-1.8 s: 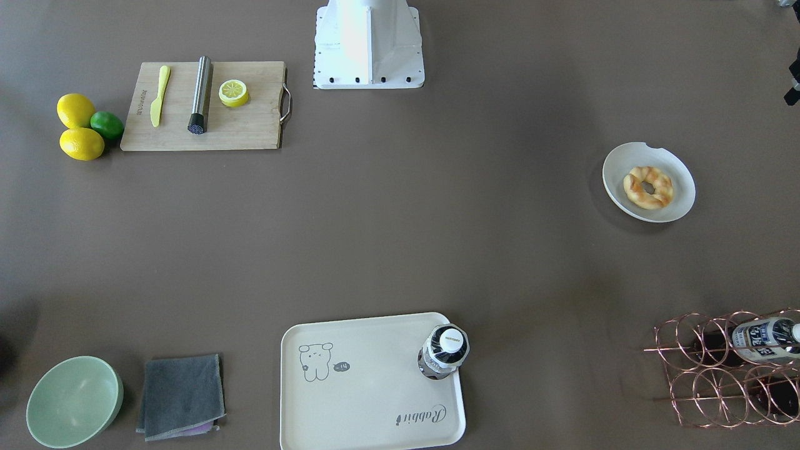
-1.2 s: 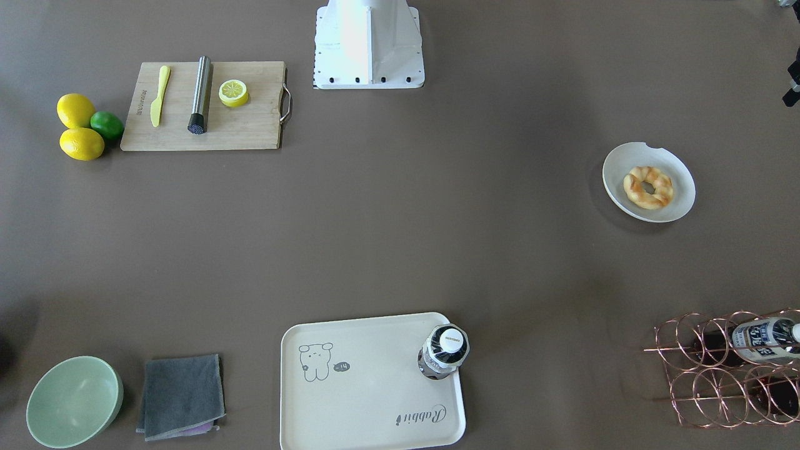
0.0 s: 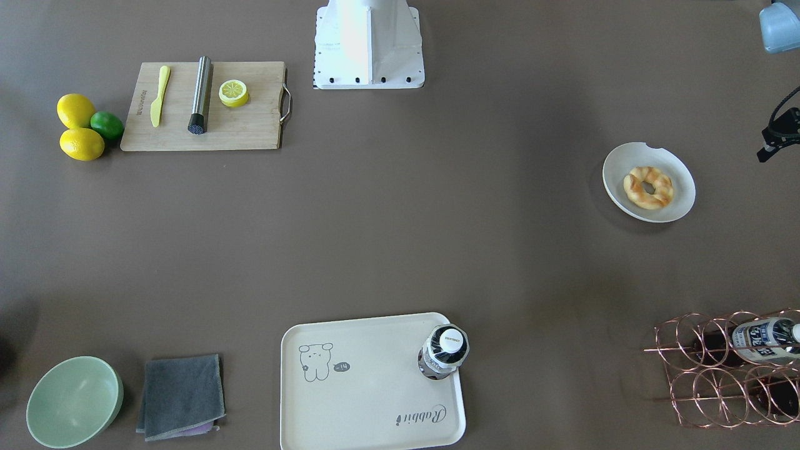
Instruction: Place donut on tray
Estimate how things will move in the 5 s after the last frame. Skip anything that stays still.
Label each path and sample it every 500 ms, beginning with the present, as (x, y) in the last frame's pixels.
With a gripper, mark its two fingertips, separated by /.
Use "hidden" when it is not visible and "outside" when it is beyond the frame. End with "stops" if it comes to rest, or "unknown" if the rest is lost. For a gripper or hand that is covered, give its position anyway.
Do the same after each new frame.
white shallow plate: (649, 183) (649, 183) (649, 183) (649, 183) (649, 183) (649, 183) (651, 185) (631, 176) (575, 168) (512, 161) (447, 150)
golden twisted donut: (649, 188) (649, 188) (649, 188) (649, 188) (649, 188) (649, 188) (651, 190) (633, 182) (578, 175) (518, 168) (456, 157)
robot's left gripper: outside/(761, 159) (766, 183)/(727, 180) (734, 195)/(701, 192) (717, 197)/(686, 195) (709, 197)/(687, 195) (701, 195)/(683, 192) (689, 193)/(686, 192) (672, 182)/(671, 181) (642, 163)/(641, 163) (579, 156)/(578, 155) (500, 154)/(499, 153)
robot's right gripper: outside outside outside outside outside outside outside outside outside (63, 145)/(10, 152) (135, 126)/(85, 133)

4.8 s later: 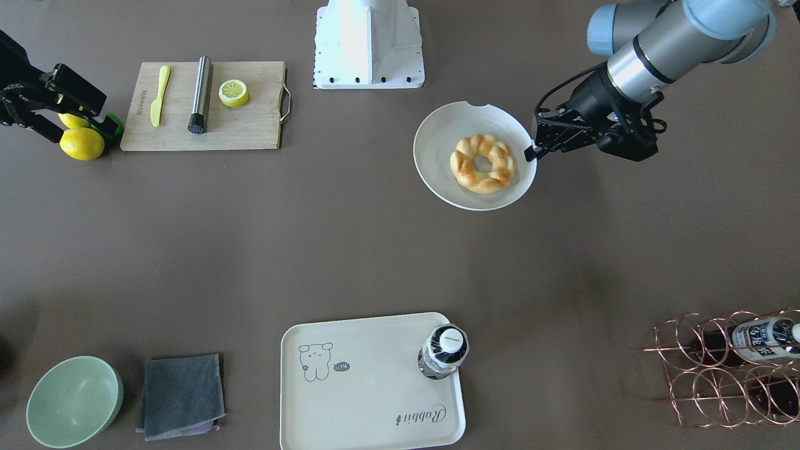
white shallow plate: (475, 156) (406, 141) (341, 126) (324, 121) (308, 117) (301, 113) (300, 111) (299, 109) (299, 106) (299, 104) (299, 122)
golden twisted donut: (482, 164) (416, 148) (354, 133) (337, 129) (321, 124) (314, 121) (314, 118) (313, 116) (314, 114) (312, 112) (309, 131)
robot's left gripper: (532, 159)/(531, 159) (454, 140)/(452, 140) (404, 123)/(402, 123) (375, 117)/(373, 117) (368, 111)/(366, 111) (366, 109)/(364, 109) (365, 105)/(363, 105) (365, 104)/(363, 104) (364, 104)/(362, 104) (376, 105)/(350, 101) (397, 96)/(344, 87)
robot's right gripper: (112, 133)/(61, 140) (161, 121)/(111, 128) (187, 120)/(137, 127) (215, 111)/(166, 120) (232, 104)/(186, 114) (246, 100)/(202, 110) (246, 103)/(219, 110) (236, 104)/(235, 105) stops

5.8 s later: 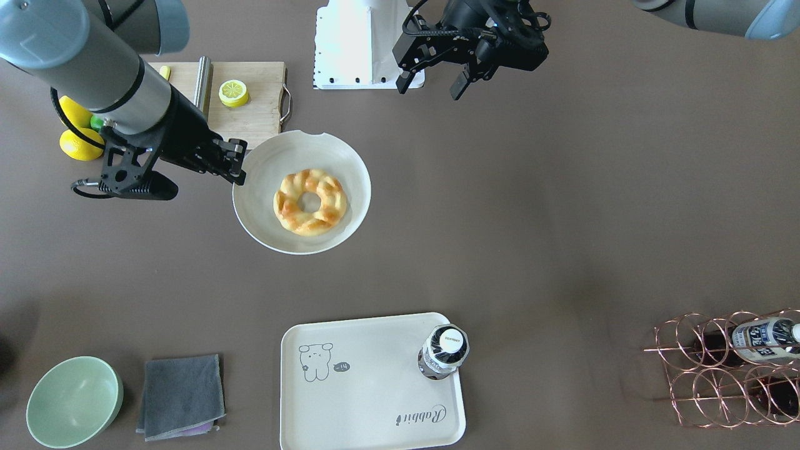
white shallow plate: (301, 193) (319, 267) (337, 342) (347, 378) (349, 378) stops
golden twisted donut: (310, 202) (326, 278) (342, 354) (350, 390) stops
robot's left gripper: (452, 96)/(402, 89) (474, 86)/(425, 81) (484, 86)/(436, 82) (484, 81)/(436, 77) (487, 77)/(438, 73) (525, 93)/(475, 89) (649, 116)/(587, 113) (769, 117)/(703, 108) outside/(789, 94) outside outside
robot's right gripper: (243, 182)/(241, 182) (255, 290)/(253, 290) (284, 340)/(283, 339) (316, 334)/(315, 333) (327, 345)/(320, 338) (341, 339)/(301, 311) (270, 255)/(215, 243) (111, 218)/(48, 214) outside outside outside

